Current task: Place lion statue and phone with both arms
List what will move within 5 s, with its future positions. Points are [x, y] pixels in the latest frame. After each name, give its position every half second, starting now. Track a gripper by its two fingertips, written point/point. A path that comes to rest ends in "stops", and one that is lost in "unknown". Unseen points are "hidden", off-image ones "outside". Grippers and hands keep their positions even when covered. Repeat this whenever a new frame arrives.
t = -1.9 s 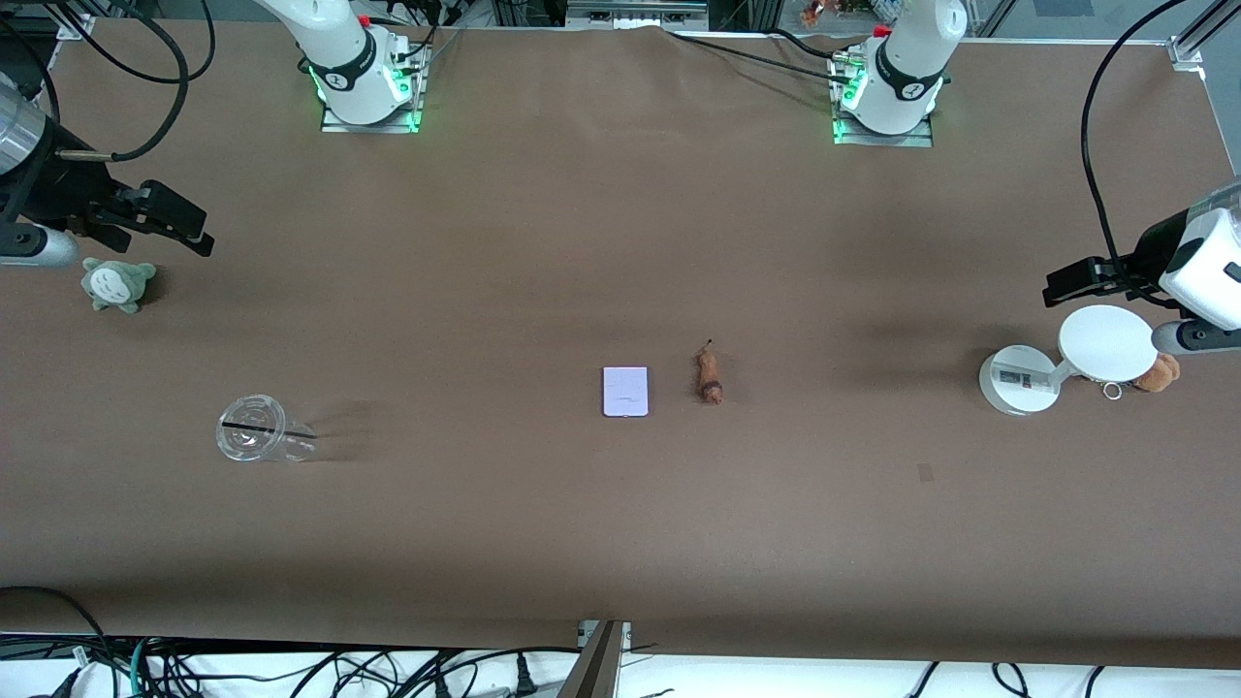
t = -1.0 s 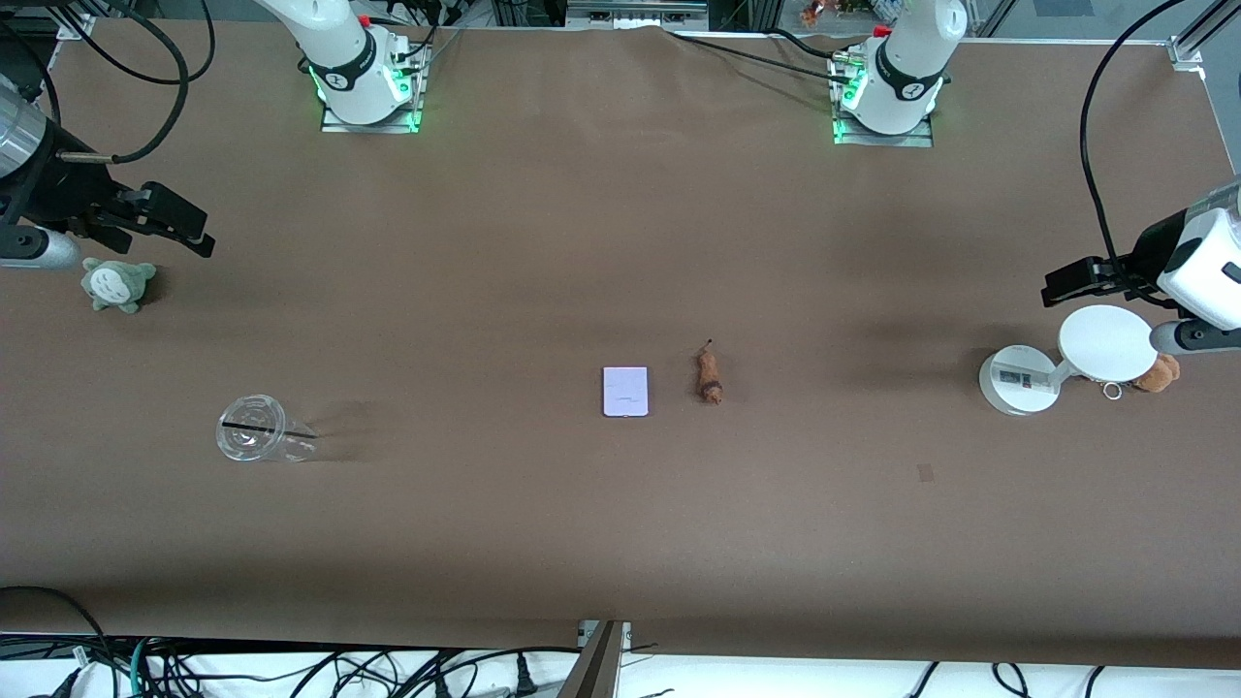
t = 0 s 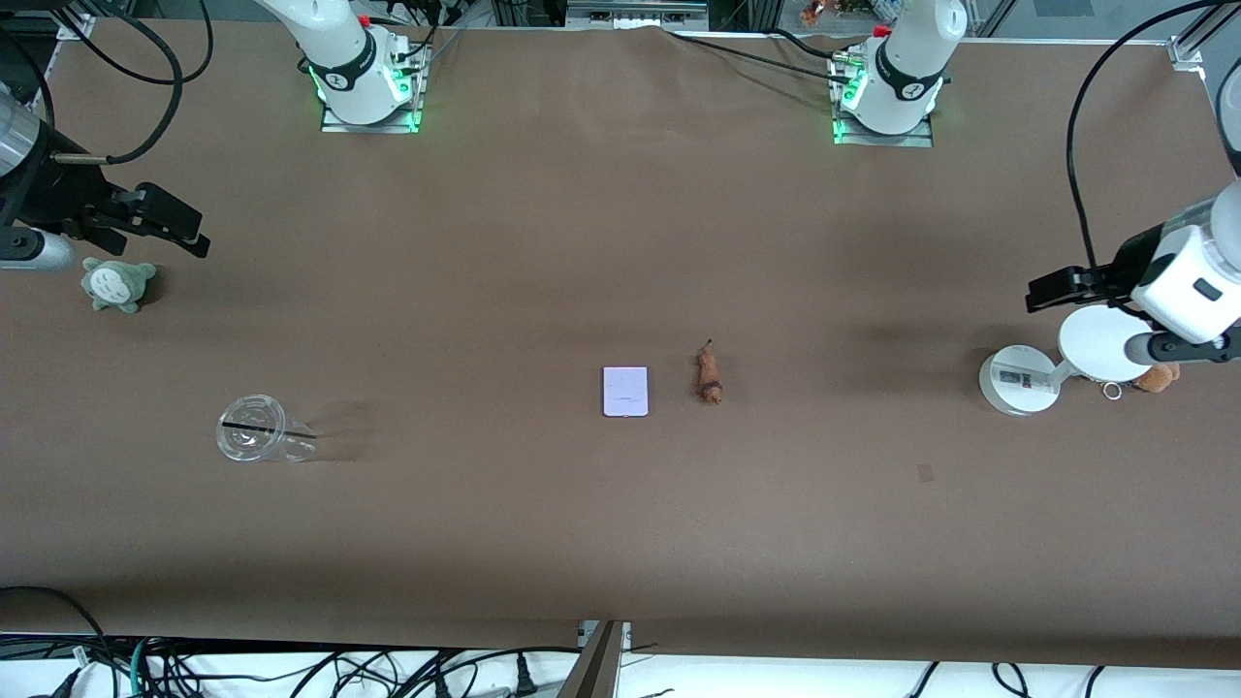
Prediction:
brown lion statue: [710, 374] [710, 374] [710, 374] hidden hidden hidden hidden hidden hidden hidden [958, 386]
robot's left gripper: [1030, 304]/[1104, 299] [952, 328]/[1020, 327] [792, 372]/[855, 369] [692, 375]/[749, 375] [678, 369]/[732, 371] [675, 372]/[727, 374] [672, 375]/[723, 377] [686, 379]/[711, 380] [782, 415]/[803, 415] [894, 399]/[915, 397] [944, 392]/[964, 391]
robot's right gripper: [126, 248]/[202, 250] [127, 249]/[203, 251] [129, 251]/[204, 253] [128, 251]/[203, 253] [126, 251]/[202, 253] [128, 253]/[203, 255] [131, 255]/[205, 258] [166, 280]/[237, 282] [224, 312]/[291, 312] [346, 321]/[409, 323] [514, 371]/[571, 372]

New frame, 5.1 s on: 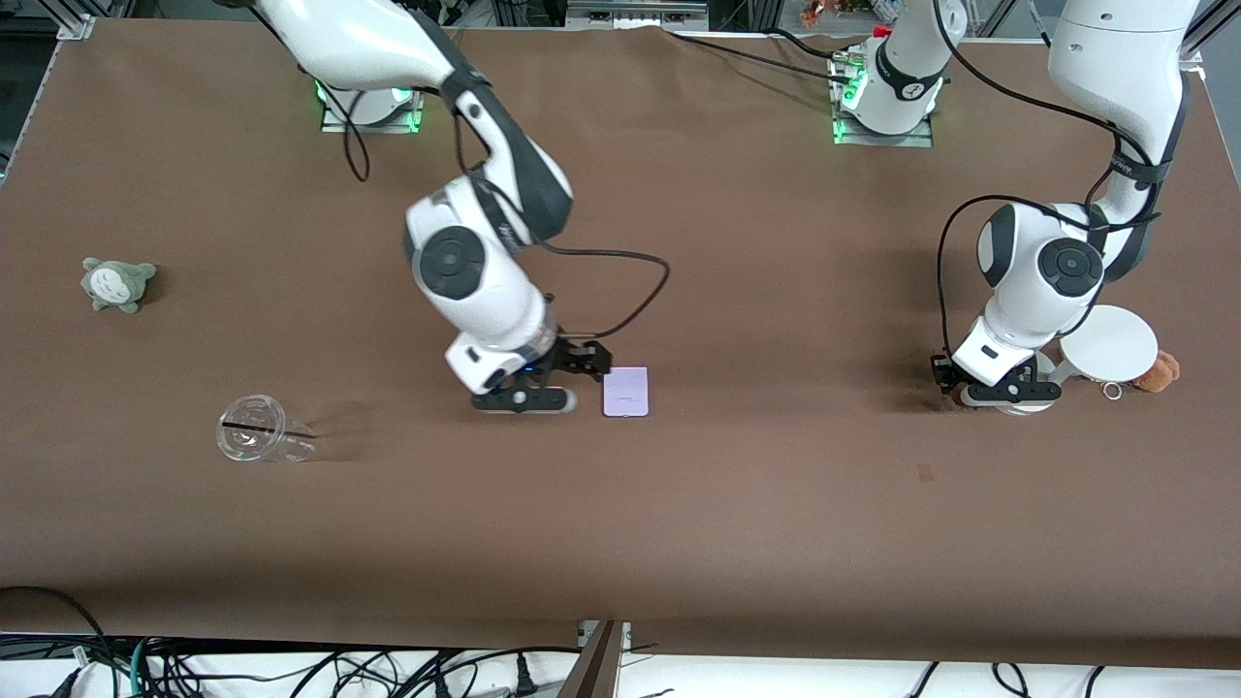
lavender folded phone: [624, 390] [624, 390] [624, 390] [624, 390] [607, 404] [513, 422] [415, 435] [386, 436] stops
robot's left gripper: [945, 390]/[965, 390] [954, 388]/[974, 387] [953, 388]/[974, 388] [943, 391]/[997, 391] [937, 393]/[996, 390] [1010, 358]/[1082, 350] [1060, 315]/[1133, 304] [1058, 283]/[1130, 271] [1060, 281]/[1134, 271] stops
robot's right gripper: [538, 376]/[595, 376] [584, 384]/[637, 381] [597, 392]/[648, 389] [604, 387]/[653, 385] [596, 395]/[639, 394] [488, 419]/[537, 414] [370, 432]/[416, 426] [367, 430]/[409, 424] [368, 428]/[412, 423] [346, 437]/[397, 432] [293, 413]/[348, 411]

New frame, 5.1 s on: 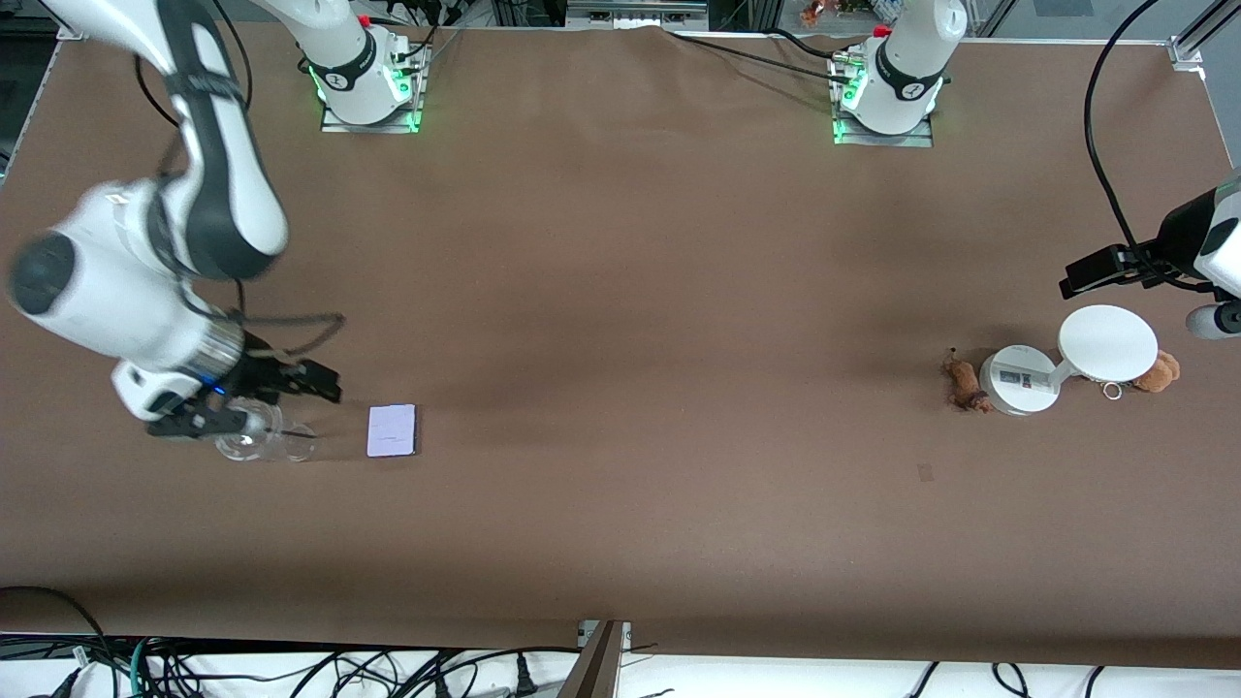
robot's right gripper: [276, 397]/[333, 394] [202, 316]/[263, 315] [153, 242]/[219, 243] [138, 229]/[205, 232] [124, 224]/[195, 225] [125, 220]/[201, 219] [129, 220]/[205, 219] stops

